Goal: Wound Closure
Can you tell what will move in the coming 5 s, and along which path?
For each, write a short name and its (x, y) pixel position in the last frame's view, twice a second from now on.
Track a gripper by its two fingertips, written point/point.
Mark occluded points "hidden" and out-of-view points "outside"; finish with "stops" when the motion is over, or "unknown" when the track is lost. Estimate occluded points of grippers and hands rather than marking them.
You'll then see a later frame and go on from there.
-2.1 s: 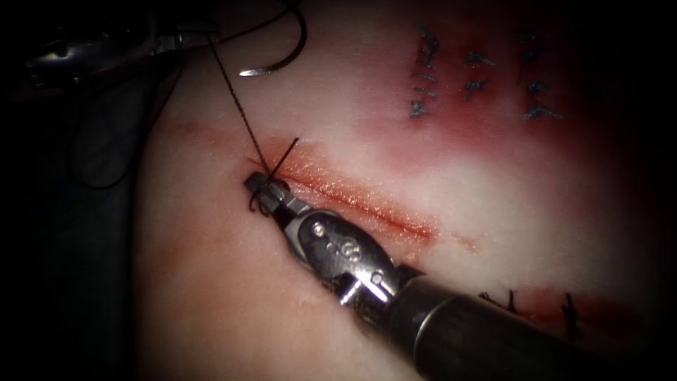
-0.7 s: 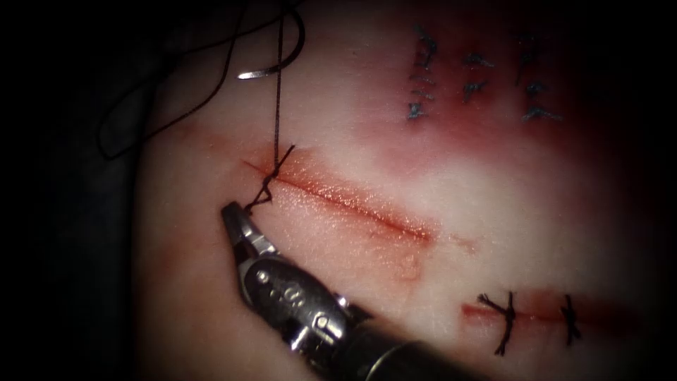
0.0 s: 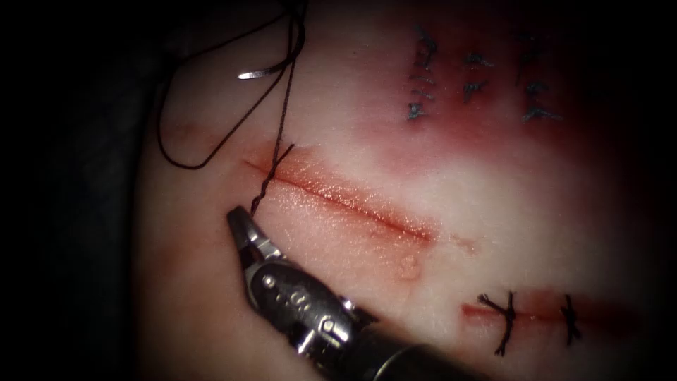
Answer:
black suture thread: (241, 101) (250, 97) (262, 94) (267, 100) (252, 109) (239, 113) (236, 124) stops
left gripper: outside outside outside outside (207, 3)/(208, 11) (187, 41)/(189, 52) (175, 111)/(177, 121) (212, 152)/(214, 163) (231, 135)/(233, 146) (236, 125)/(238, 135) (246, 120)/(248, 130)
right gripper: (230, 214)/(240, 207) (215, 243)/(226, 237) (178, 305)/(188, 298) (180, 298)/(192, 285) (200, 283)/(226, 236) (251, 175)/(256, 164) (253, 112)/(260, 101) (209, 77)/(217, 66) (187, 118)/(187, 107) (212, 163)/(195, 139) (253, 217)/(208, 167)

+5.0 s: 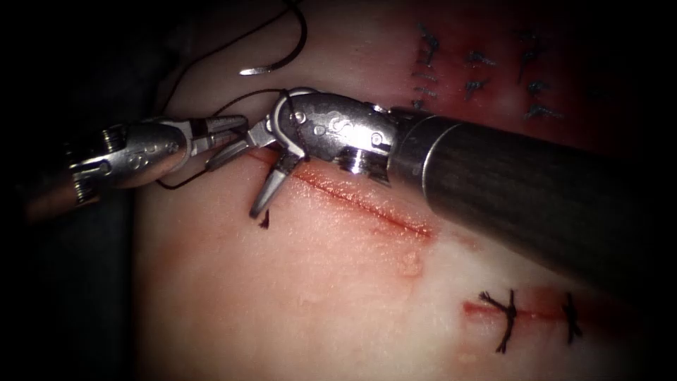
black suture thread: (235, 121) (239, 124) (239, 127) (235, 129) (214, 152) (201, 188) (195, 199) (190, 206) (186, 208) stops
left gripper: (246, 120)/(248, 130) (240, 116)/(242, 127) (235, 120)/(236, 130) (223, 146)/(225, 158) (168, 223)/(170, 233) (157, 306)/(159, 314) (142, 344)/(144, 351) (136, 358)/(137, 366) (130, 357)/(131, 364) (128, 345)/(129, 352) (125, 341)/(126, 348)
right gripper: (253, 217)/(208, 167) (276, 240)/(227, 204) (269, 244)/(242, 228) (269, 225)/(260, 220) (278, 187)/(270, 181) (284, 163)/(275, 156) (288, 158)/(280, 150) (292, 154)/(285, 147) (291, 154)/(284, 146) (287, 148)/(279, 140) (288, 145)/(280, 137)

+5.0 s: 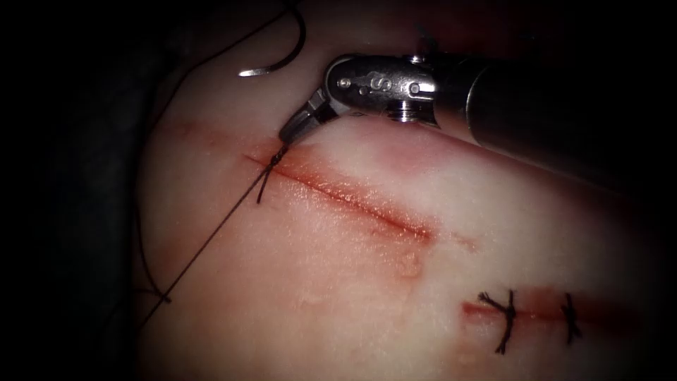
black suture thread: (184, 204) (199, 183) (214, 163) (230, 142) (235, 135) (235, 134) (233, 141) (234, 147) (235, 153) stops
left gripper: (125, 341)/(126, 348) (149, 270)/(150, 279) (173, 200)/(174, 210) (197, 129)/(198, 141) (231, 87)/(232, 99) (262, 108)/(263, 120) (274, 137)/(275, 146) (276, 170)/(277, 181) (275, 183)/(276, 192) (275, 186)/(276, 197) (268, 184)/(269, 195)
right gripper: (288, 145)/(280, 137) (279, 145)/(274, 135) (270, 145)/(268, 134) (261, 145)/(261, 133) (256, 160)/(257, 148) (250, 143)/(253, 130) (253, 95)/(271, 82) (248, 103)/(299, 86) (286, 111)/(334, 108) (266, 114)/(305, 111) (271, 115)/(311, 110)

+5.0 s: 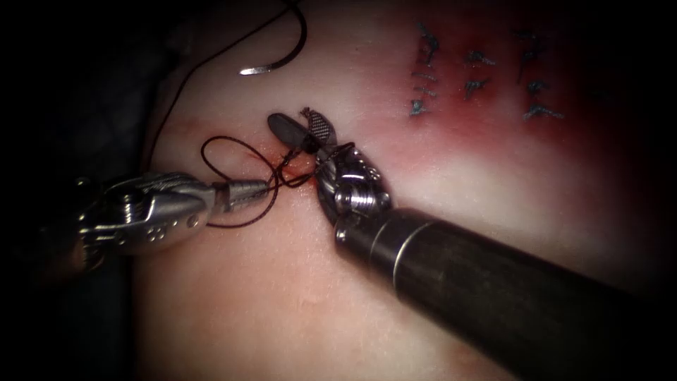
curved suture needle: (289, 48) (289, 48) (289, 48) (289, 48) (289, 48) (289, 48) (289, 48) (284, 47) (278, 45) (277, 41) (276, 36)
black suture thread: (235, 153) (235, 153) (234, 152) (225, 130) (227, 105) (232, 96) (234, 94) (231, 95) (227, 96) (222, 99) (218, 102)
left gripper: (268, 184)/(269, 195) (262, 184)/(263, 194) (256, 177)/(257, 187) (246, 90)/(247, 101) outside outside outside outside outside outside outside
right gripper: (271, 115)/(311, 110) (280, 118)/(303, 114) (285, 123)/(295, 119) (270, 137)/(281, 131) (260, 146)/(271, 139) (257, 154)/(268, 147) (256, 163)/(268, 158) (248, 191)/(261, 185) (239, 224)/(252, 217) (252, 216)/(273, 191) (265, 207)/(294, 165)

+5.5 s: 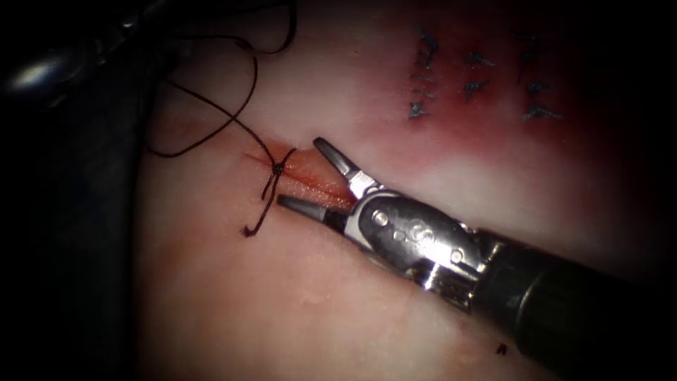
curved suture needle: (275, 32) (236, 125) (234, 133) (220, 138) (206, 142) (203, 147) (214, 176) (241, 236) (227, 242) (221, 245) (221, 247)
black suture thread: (213, 105) (164, 155) (160, 160) (154, 162) (147, 163) (147, 174) (161, 199) (197, 251) (189, 255) stops
left gripper: (170, 5)/(175, 14) (91, 49)/(95, 56) (97, 57)/(102, 66) (100, 65)/(105, 73) (103, 72)/(108, 81) (90, 69)/(95, 78) (122, 137)/(127, 148) (198, 316)/(202, 331) (112, 334)/(117, 345) (102, 322)/(111, 344) (141, 291)/(157, 334)
right gripper: (278, 199)/(315, 140) (254, 189)/(287, 133) (228, 187)/(257, 131) (220, 179)/(244, 123) (212, 170)/(231, 114) (219, 158)/(222, 147) (279, 200)/(301, 139) (409, 216)/(435, 153) (384, 229)/(409, 166) (370, 235)/(394, 172) (362, 236)/(386, 173)

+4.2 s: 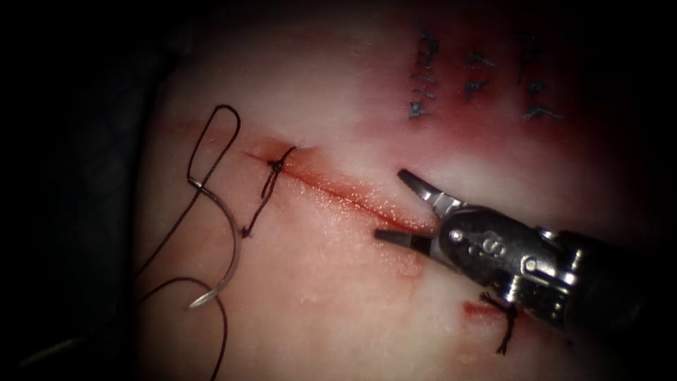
left gripper: (78, 341)/(83, 350) (118, 309)/(129, 340) (157, 278)/(176, 330) (197, 246)/(223, 312) (242, 210)/(267, 266) (246, 206)/(268, 257) (249, 217)/(256, 235) (238, 212)/(240, 223) (239, 205)/(242, 215) (245, 198)/(248, 208) (251, 190)/(254, 201)
right gripper: (374, 234)/(399, 171) (367, 235)/(391, 173) (359, 236)/(382, 174) (352, 238)/(375, 175) (350, 242)/(375, 178) (349, 243)/(374, 180) (349, 243)/(373, 181) (331, 243)/(348, 180) (301, 230)/(311, 168) (269, 214)/(272, 154) (237, 199)/(234, 140)

